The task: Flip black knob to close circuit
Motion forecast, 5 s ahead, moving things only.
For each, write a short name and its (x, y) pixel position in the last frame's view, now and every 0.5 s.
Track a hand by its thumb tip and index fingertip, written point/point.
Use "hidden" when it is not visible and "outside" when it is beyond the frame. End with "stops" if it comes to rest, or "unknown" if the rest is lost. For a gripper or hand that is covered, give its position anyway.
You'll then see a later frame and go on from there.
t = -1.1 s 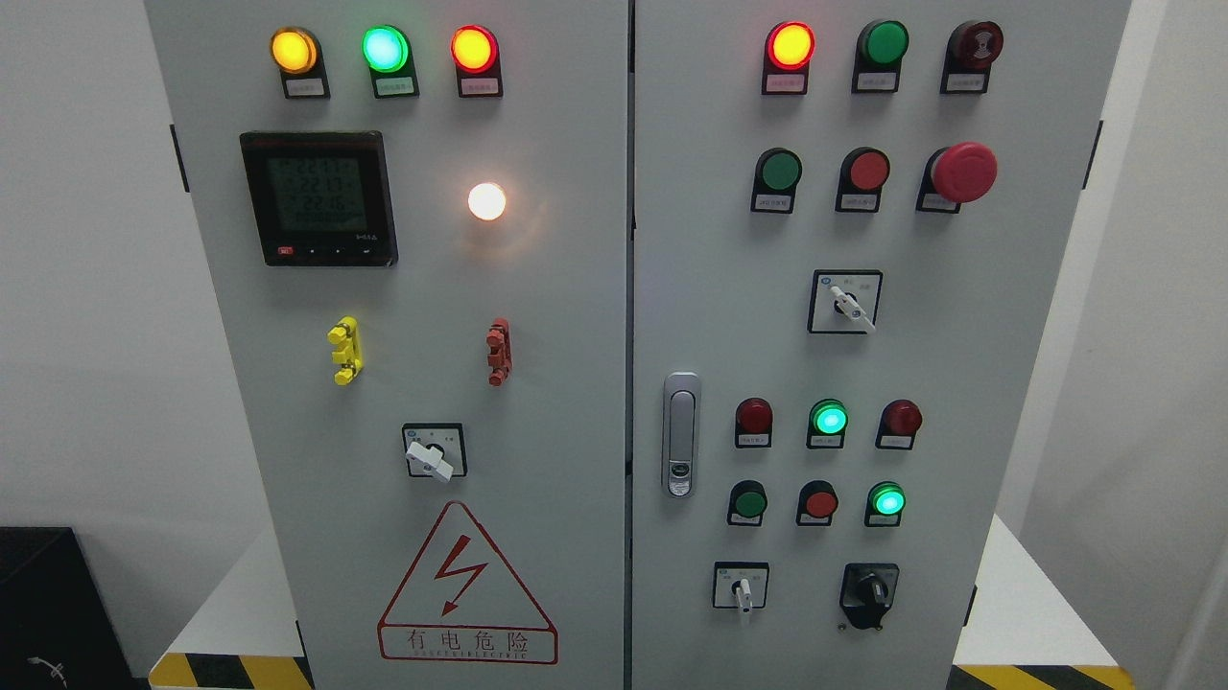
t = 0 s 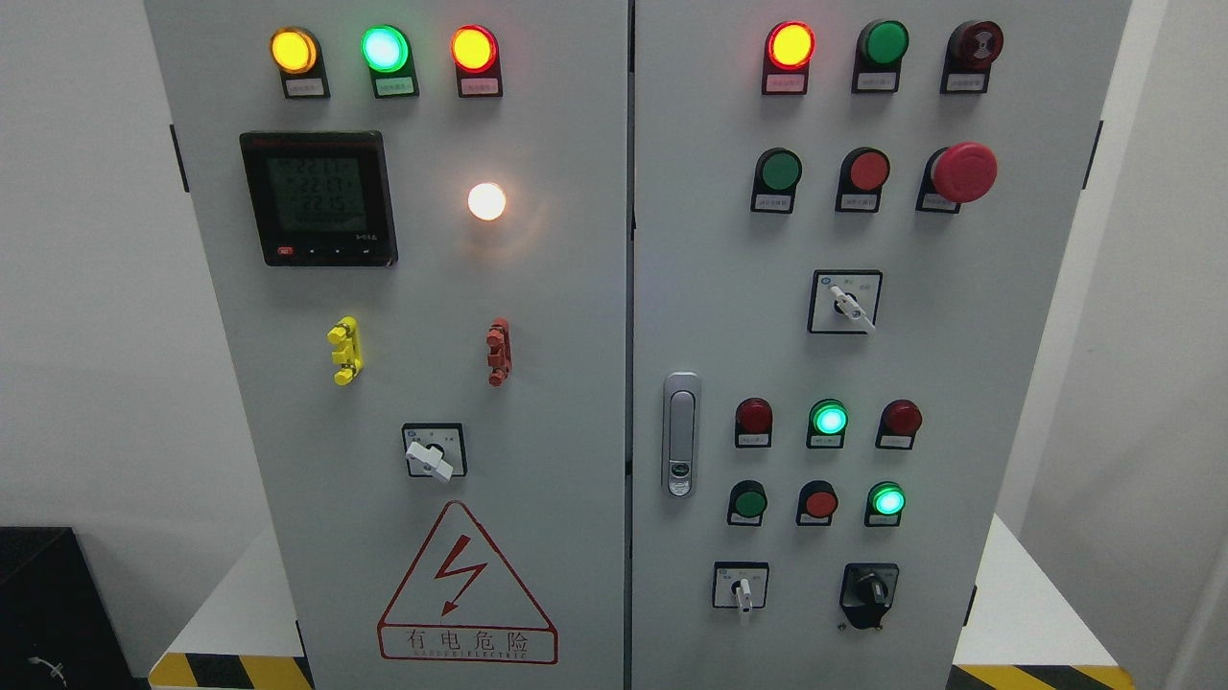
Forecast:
grey robot hand: outside outside outside outside outside outside outside outside outside (819, 680)/(886, 684) (846, 648)/(901, 684)

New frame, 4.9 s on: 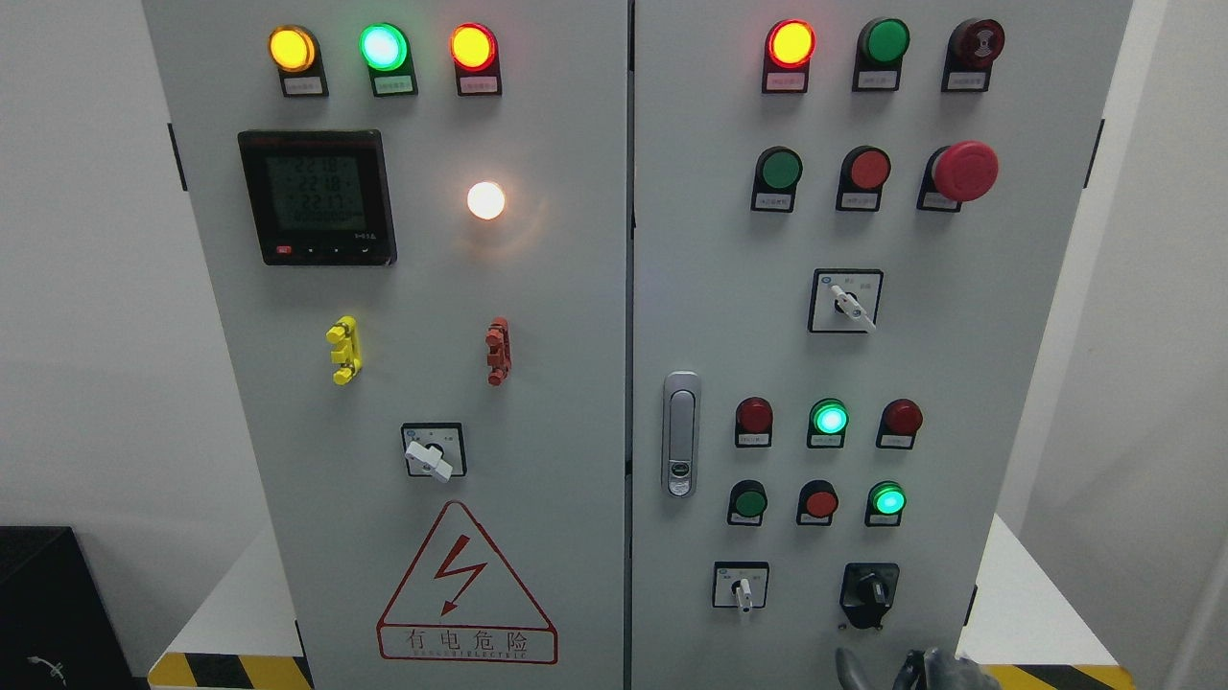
grey robot hand: (842, 652)/(898, 684) (858, 632)/(914, 681) (860, 625)/(919, 675) (858, 621)/(921, 669) (866, 619)/(927, 665) (874, 618)/(934, 661) (880, 619)/(939, 662) (885, 619)/(944, 663) (881, 619)/(941, 663) (866, 619)/(927, 665) (850, 629)/(907, 672)

